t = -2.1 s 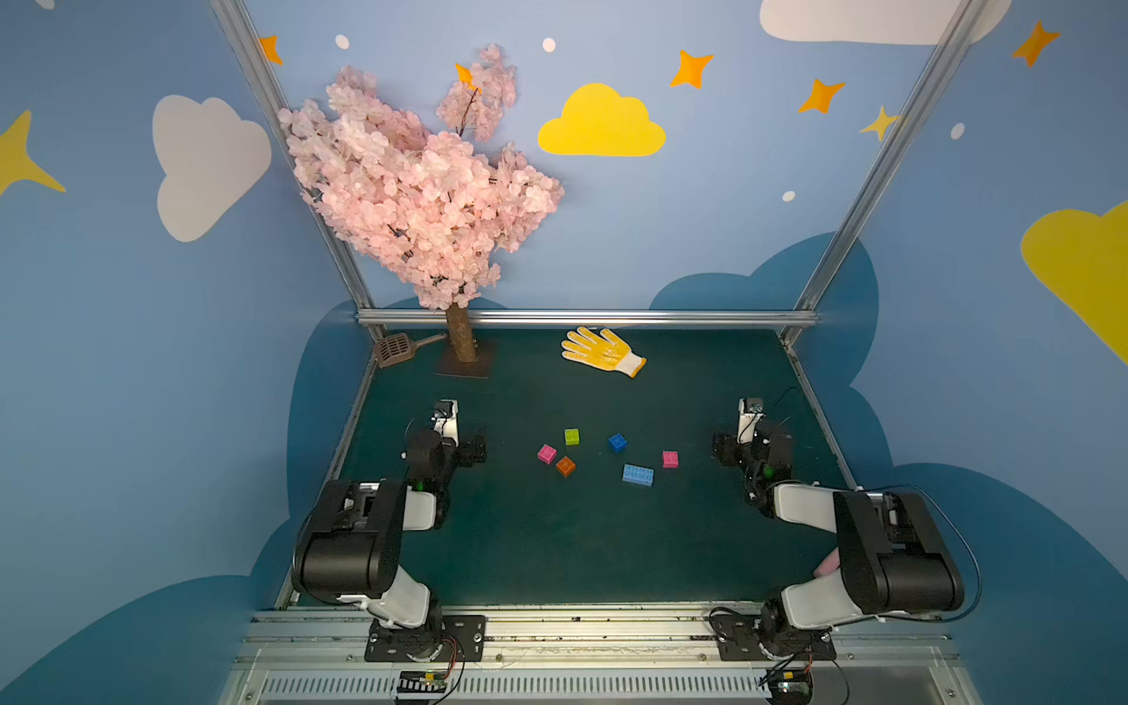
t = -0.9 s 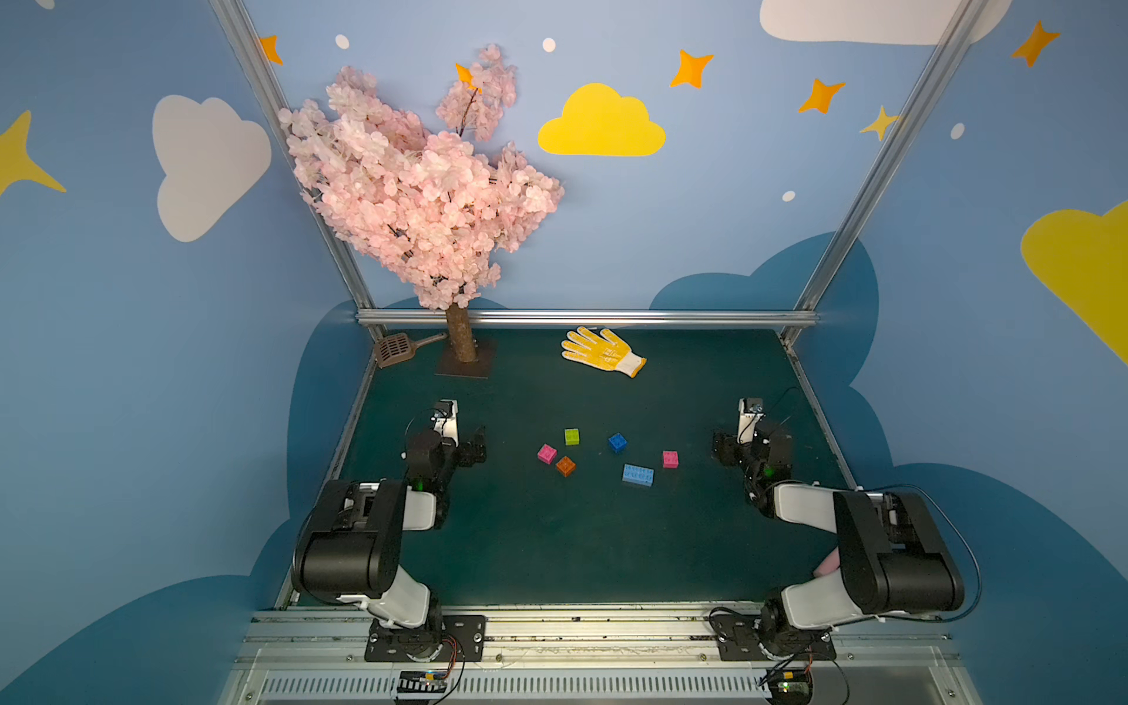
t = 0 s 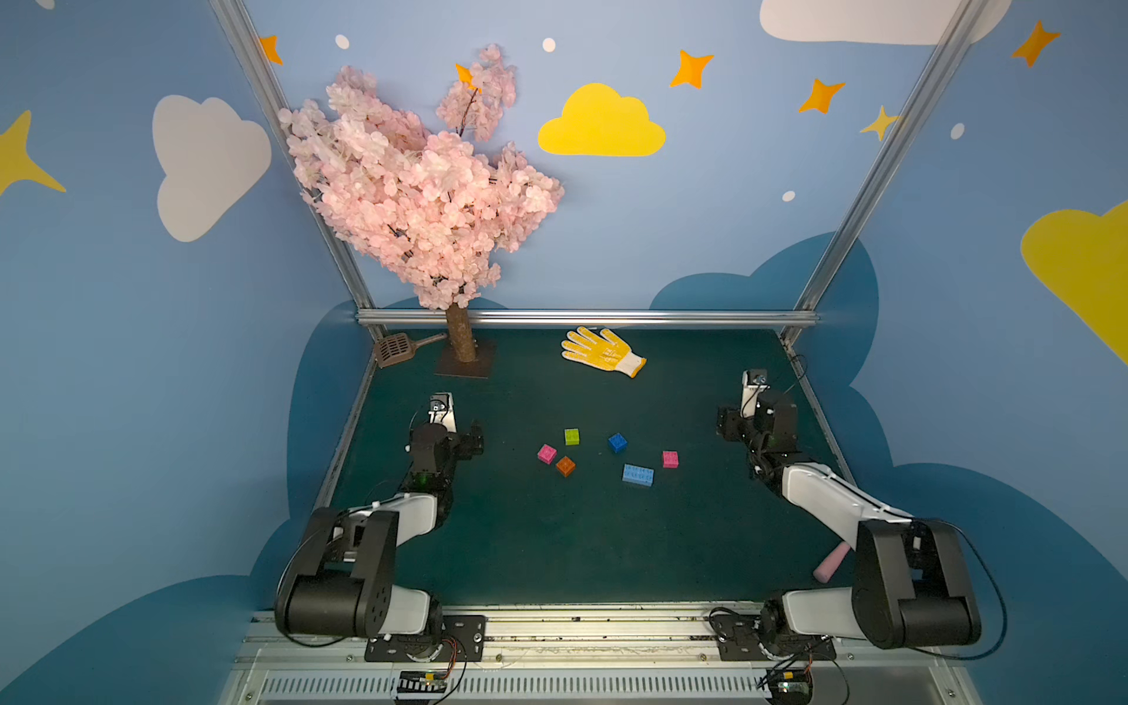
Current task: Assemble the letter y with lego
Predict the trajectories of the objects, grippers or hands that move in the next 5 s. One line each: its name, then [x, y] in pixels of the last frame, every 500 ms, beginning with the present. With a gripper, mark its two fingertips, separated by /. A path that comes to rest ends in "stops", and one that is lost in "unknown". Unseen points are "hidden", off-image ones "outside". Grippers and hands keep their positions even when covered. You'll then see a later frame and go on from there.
left gripper: [481, 451]/[481, 432] [508, 390]/[509, 361] [527, 407]/[529, 384] stops
right gripper: [719, 434]/[717, 412] [679, 411]/[673, 386] [633, 435]/[622, 416] [633, 455]/[630, 437] [633, 475]/[638, 459] [632, 482]/[641, 467] [631, 480]/[641, 467] [621, 474]/[632, 461] [617, 457]/[629, 445] [614, 438]/[628, 425] [608, 431]/[626, 422]

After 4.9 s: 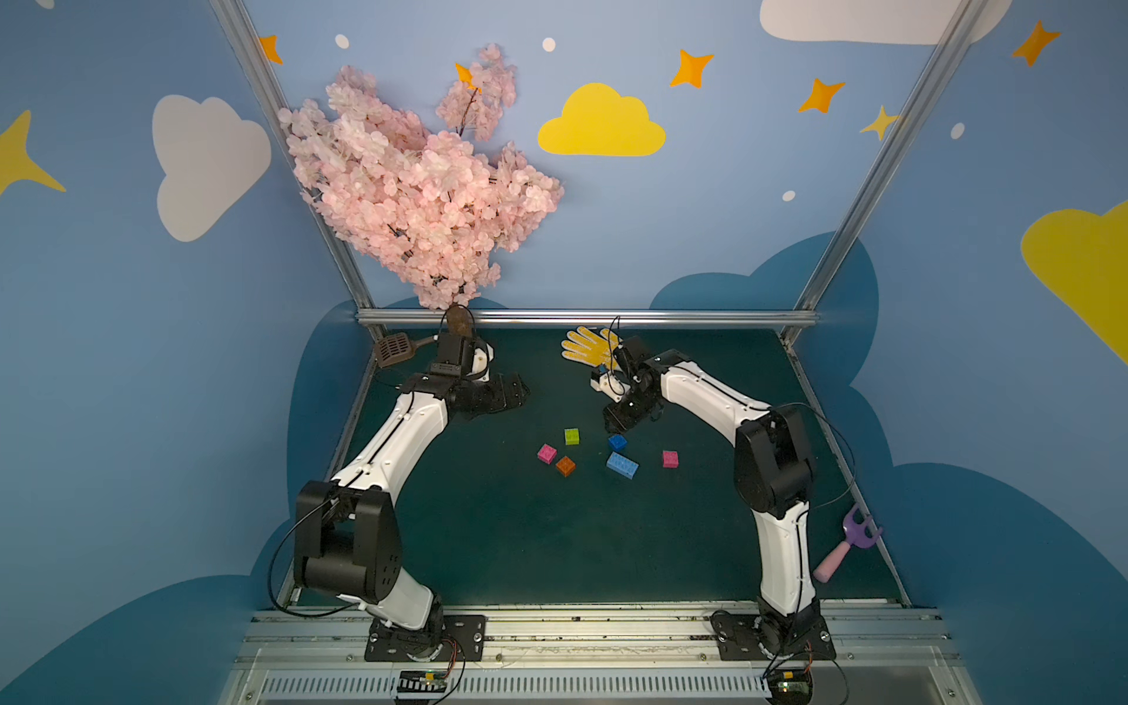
right gripper: [608, 428]/[626, 419] [608, 441]/[628, 434] [610, 446]/[624, 437] [608, 446]/[620, 435] [606, 442]/[619, 432] [606, 460]/[619, 449] stops

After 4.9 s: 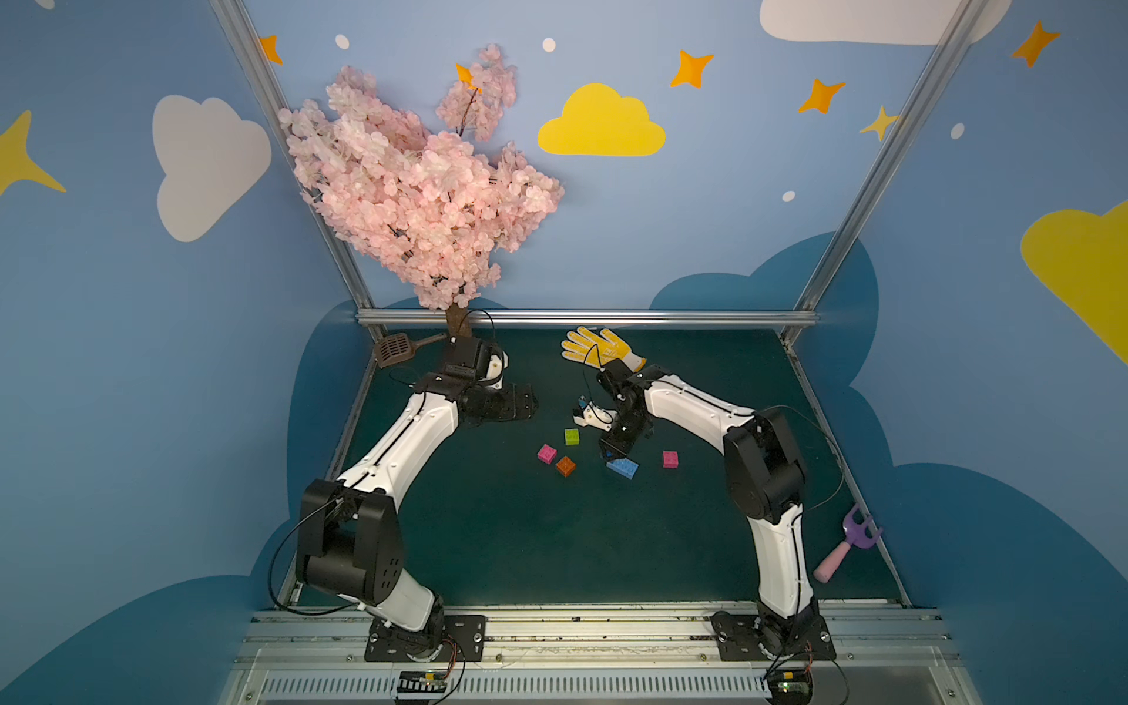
left gripper: [536, 412]/[532, 391] [536, 412]/[532, 391] [536, 412]/[532, 391] [536, 412]/[532, 391] [536, 412]/[532, 391] [536, 413]/[533, 392] [539, 415]/[535, 394] [554, 431]/[556, 411] [564, 442]/[571, 423] stops
right gripper: [606, 458]/[619, 448] [606, 458]/[619, 448] [604, 458]/[617, 448] [604, 458]/[616, 448] [602, 458]/[616, 447] [607, 454]/[622, 444] [627, 445]/[643, 437] [651, 445]/[672, 440] [663, 452]/[687, 448] [661, 457]/[684, 454] [664, 460]/[683, 456]

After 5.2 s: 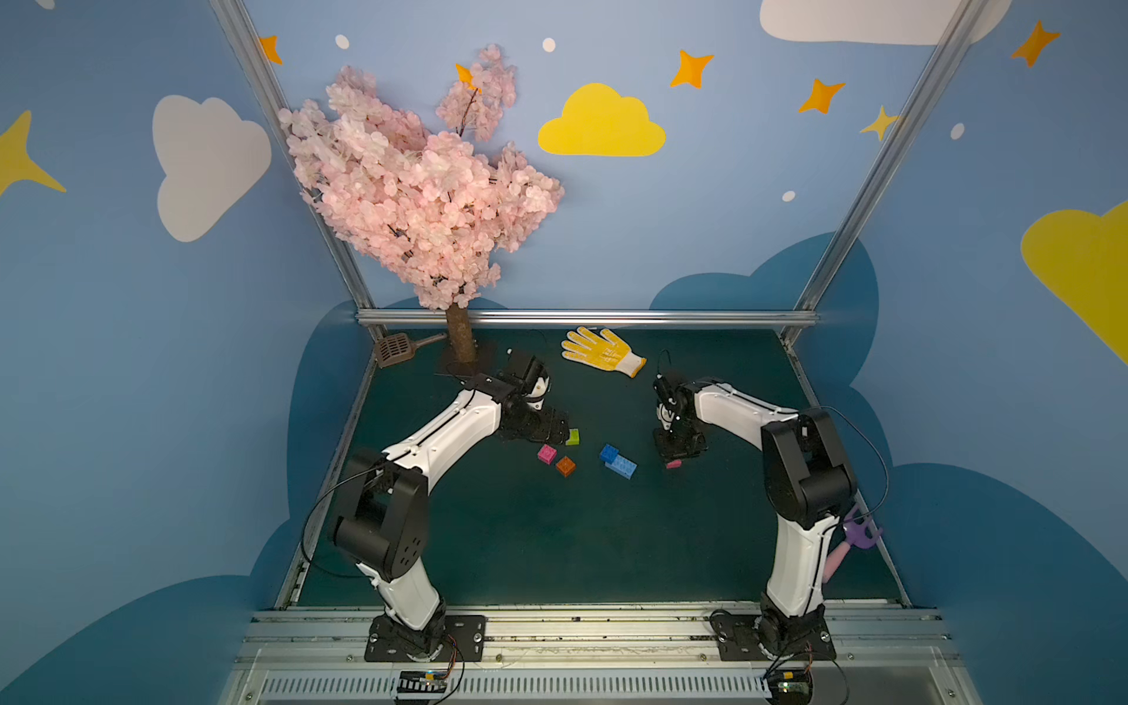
right gripper: [665, 460]/[682, 456] [643, 467]/[657, 460] [638, 474]/[650, 465] stops

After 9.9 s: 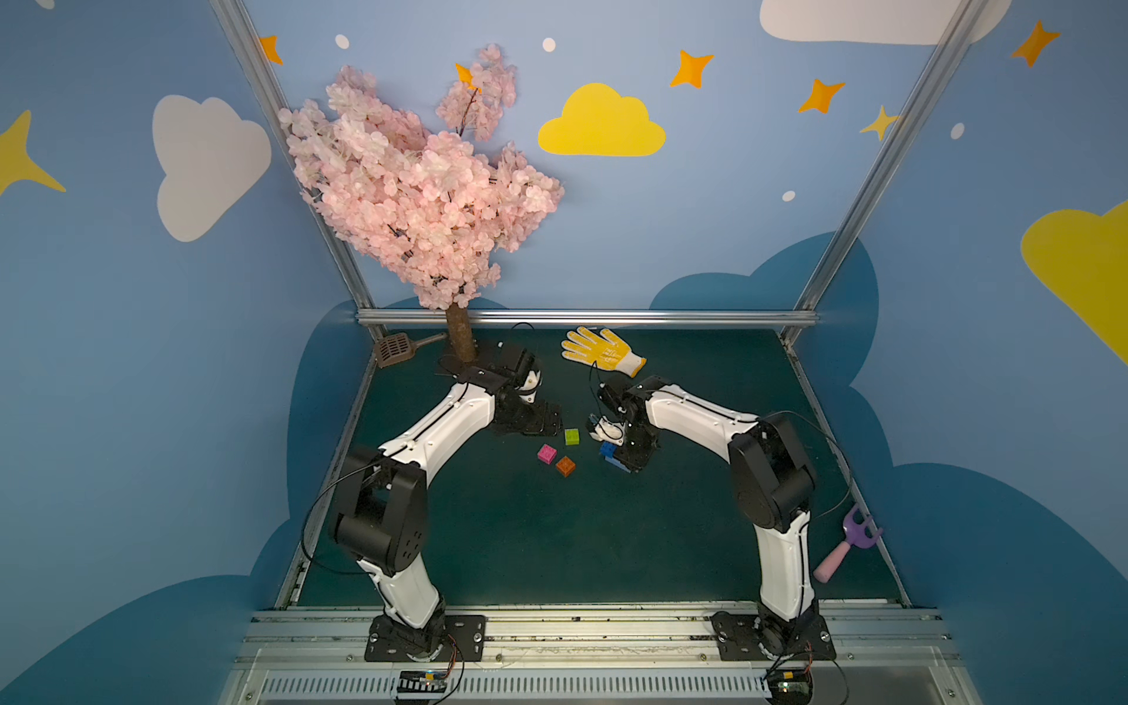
small pink lego brick: hidden hidden [634, 462] [636, 460] [636, 460] [645, 453] [667, 436] [683, 426] stops
left gripper: [557, 435]/[562, 416] [557, 435]/[562, 416] [557, 435]/[562, 416] [557, 435]/[562, 416] [557, 435]/[562, 416] [558, 435]/[569, 419] [561, 433]/[585, 427] [563, 432]/[596, 434] [561, 433]/[591, 435] [565, 437]/[586, 439] [572, 446]/[591, 448]
right gripper: [629, 469]/[641, 458] [629, 467]/[643, 456] [626, 464]/[641, 453] [618, 462]/[631, 449] [617, 462]/[629, 449] [626, 455]/[638, 443] [648, 437]/[661, 426] [665, 426]/[677, 415] stops

